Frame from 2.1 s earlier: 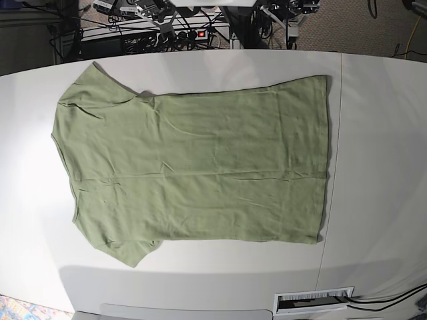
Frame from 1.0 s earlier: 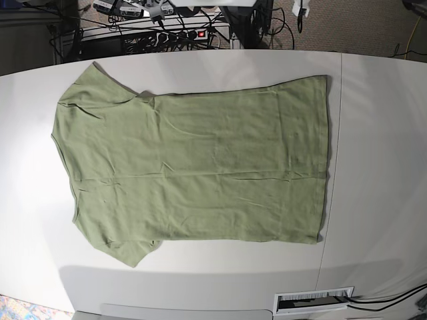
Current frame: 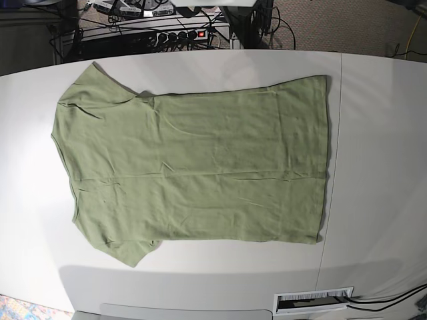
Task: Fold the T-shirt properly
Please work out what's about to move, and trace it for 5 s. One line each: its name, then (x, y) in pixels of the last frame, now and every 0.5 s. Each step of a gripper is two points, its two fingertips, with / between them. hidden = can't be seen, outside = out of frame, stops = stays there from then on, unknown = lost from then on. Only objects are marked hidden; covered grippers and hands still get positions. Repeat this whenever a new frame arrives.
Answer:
green T-shirt: (189, 164) (189, 164) (189, 164) (189, 164) (189, 164) (189, 164) (189, 164) (189, 164) (189, 164) (192, 164) (201, 161)
robot's left gripper: outside outside (311, 8)/(310, 7) (311, 38)/(311, 37) (308, 72)/(308, 71) (311, 82)/(310, 81) (300, 91)/(295, 82) (313, 83)/(308, 74) (317, 95)/(313, 87) (322, 99)/(322, 97) (336, 95)/(336, 93)
robot's right gripper: outside outside (105, 20)/(105, 21) (92, 43)/(92, 44) (84, 68)/(84, 68) (89, 75)/(88, 75) (73, 84)/(73, 84) (73, 83)/(73, 84) (73, 83)/(73, 84) (54, 92)/(53, 92) (79, 66)/(77, 70)

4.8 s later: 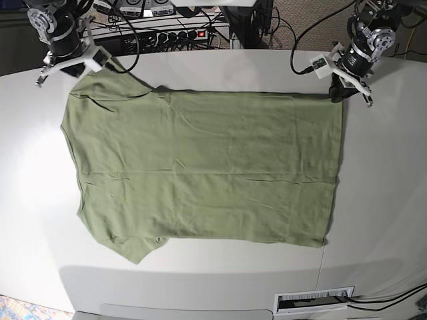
green T-shirt: (196, 163) (209, 158) (210, 158) (210, 158) (210, 158) (212, 153) (216, 147) (220, 141) (215, 150) (218, 161) (219, 165)
robot's left gripper: (331, 96)/(330, 95) (344, 95)/(344, 93) (346, 94)/(345, 93) (346, 94)/(345, 93) (346, 94)/(345, 93) (346, 94)/(345, 93) (351, 74)/(351, 73) (355, 87)/(354, 85) (358, 127)/(357, 126) (363, 149)/(362, 148) (363, 152)/(362, 151)
robot's right gripper: (73, 69)/(70, 73) (80, 64)/(73, 76) (80, 62)/(74, 75) (82, 64)/(75, 76) (93, 65)/(88, 78) (90, 72)/(90, 73) (93, 61)/(93, 62) (88, 79)/(87, 80) (89, 93)/(89, 94) (80, 105)/(79, 106) (78, 115)/(77, 116)

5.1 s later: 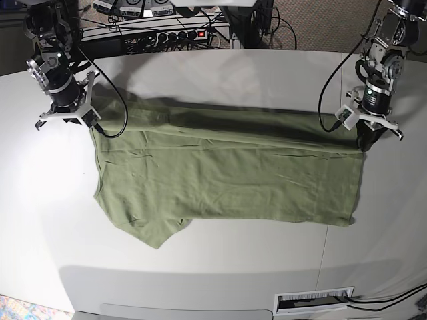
green T-shirt: (220, 165) (219, 165) (217, 164) (217, 164) (217, 164) (217, 164) (217, 164) (217, 164) (217, 159) (219, 148) (221, 140)
robot's left gripper: (362, 153)/(361, 152) (357, 159)/(352, 155) (357, 158)/(348, 150) (357, 155)/(356, 154) (363, 151)/(363, 150) (347, 144)/(347, 143) (373, 180)/(372, 179) (339, 156)/(339, 155) (331, 137)/(330, 136) (333, 114)/(333, 114) (338, 84)/(338, 83)
robot's right gripper: (78, 117)/(77, 118) (80, 119)/(80, 120) (65, 125)/(58, 128) (81, 129)/(81, 129) (97, 125)/(97, 125) (88, 132)/(88, 132) (97, 124)/(96, 125) (94, 130)/(93, 131) (89, 122)/(88, 122) (91, 107)/(91, 107) (90, 84)/(90, 84)

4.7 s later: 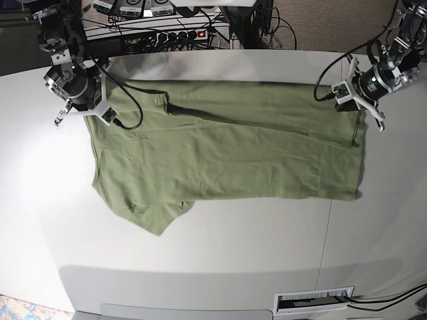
green T-shirt: (220, 143) (221, 137) (223, 131) (225, 125) stops
robot's left gripper: (334, 100)/(333, 100) (340, 79)/(340, 78) (341, 82)/(341, 81) (355, 120)/(355, 119) (389, 175)/(381, 169) (359, 177)/(348, 171) (372, 190)/(360, 184) (367, 179)/(356, 175) (359, 176)/(358, 176) (357, 177)/(356, 176) (363, 178)/(362, 178)
robot's right gripper: (90, 96)/(89, 96) (90, 84)/(90, 84) (89, 92)/(88, 92) (86, 102)/(86, 103) (100, 125)/(99, 126) (110, 125)/(106, 128) (105, 127)/(101, 129) (103, 127)/(99, 130) (102, 132)/(98, 135) (102, 169)/(92, 173) (98, 194)/(88, 196)

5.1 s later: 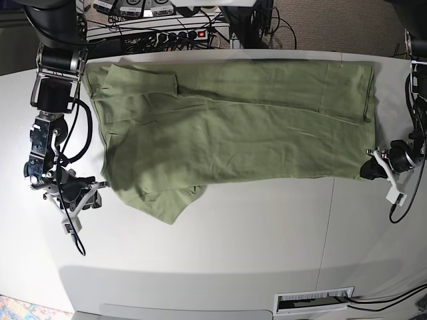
green T-shirt: (227, 126) (227, 126) (227, 126) (229, 126) (235, 130) (232, 127) (228, 121) (226, 114) (227, 110) (223, 105) (219, 104)
robot's left gripper: (362, 178)/(361, 178) (362, 178)/(361, 178) (363, 178)/(362, 178) (363, 179)/(362, 179) (377, 187)/(376, 187) (367, 164)/(367, 164) (383, 148)/(382, 148) (379, 113)/(378, 113) (378, 101)/(377, 101) (386, 102)/(385, 102) (386, 103)/(385, 102)
robot's right gripper: (99, 196)/(89, 198) (121, 194)/(112, 195) (120, 189)/(111, 191) (128, 185)/(126, 185) (123, 189)/(122, 189) (122, 188)/(121, 189) (126, 183)/(124, 184) (128, 181)/(127, 182) (136, 162)/(135, 162) (119, 165)/(118, 165) (102, 170)/(101, 171)

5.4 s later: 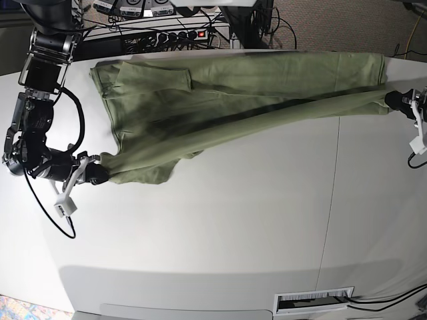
robot's left gripper: (386, 103)/(385, 102) (379, 103)/(379, 103) (364, 83)/(363, 82) (366, 84)/(362, 81) (366, 84)/(362, 80) (366, 84)/(362, 80) (366, 84)/(361, 80) (359, 83)/(355, 80) stops
robot's right gripper: (105, 170)/(104, 170) (111, 169)/(110, 170) (111, 159)/(110, 159) (111, 159)/(110, 159) (118, 162)/(110, 166) (146, 172)/(137, 175) (165, 177)/(155, 184) (160, 173)/(152, 177) (167, 164)/(166, 164) (180, 156)/(179, 157) (185, 109)/(184, 110)

